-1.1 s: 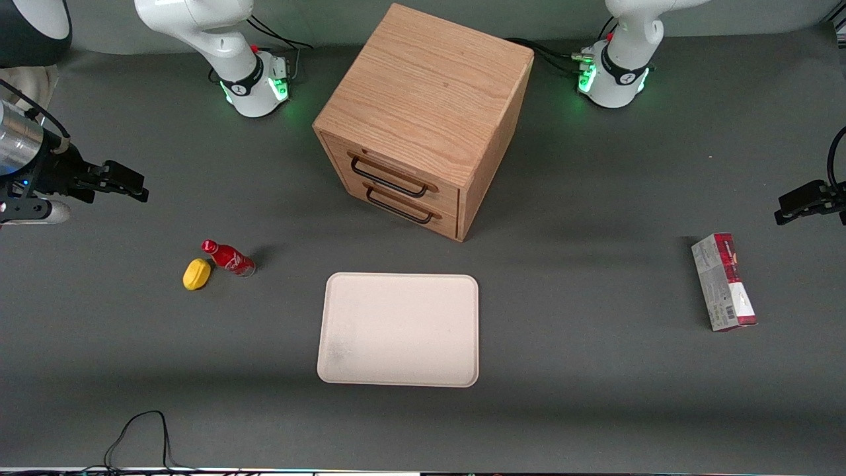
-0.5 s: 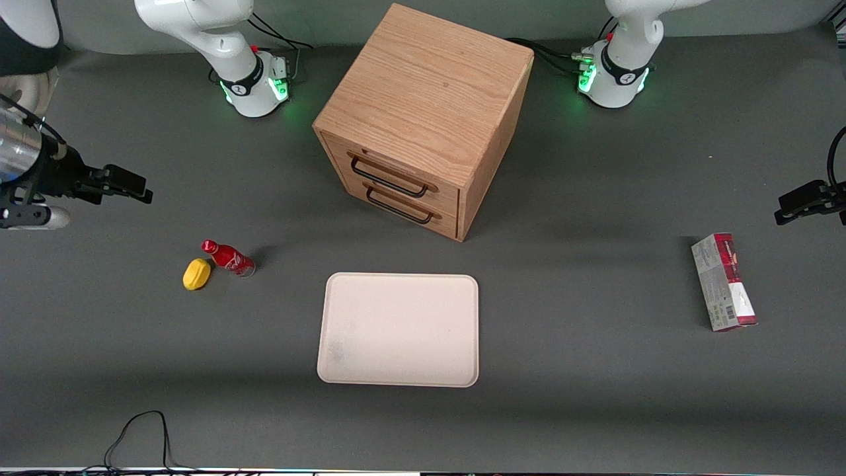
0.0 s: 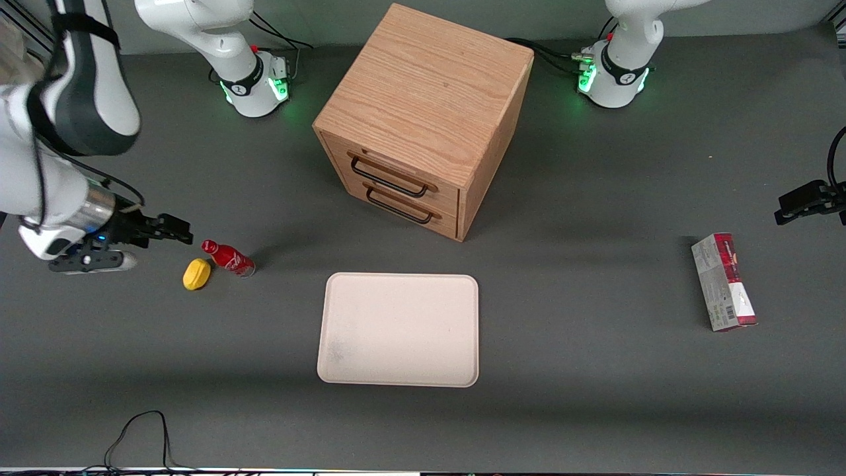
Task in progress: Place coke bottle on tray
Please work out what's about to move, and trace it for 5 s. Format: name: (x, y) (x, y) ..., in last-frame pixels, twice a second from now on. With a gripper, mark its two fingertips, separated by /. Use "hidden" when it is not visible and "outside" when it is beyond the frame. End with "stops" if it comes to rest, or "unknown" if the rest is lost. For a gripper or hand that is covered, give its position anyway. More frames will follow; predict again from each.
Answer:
red coke bottle: (231, 259) (231, 259) (231, 259) (229, 260) (210, 273) (222, 293) (286, 318) (325, 338) (336, 346) stops
gripper: (151, 244)/(191, 241) (194, 252)/(230, 249) (202, 251)/(233, 248) (209, 255)/(221, 254) (177, 266)/(191, 264) (194, 294)/(210, 293) (276, 320)/(291, 321) (311, 337)/(325, 338) (307, 344)/(336, 345) (275, 343)/(319, 345) (198, 291)/(245, 294)

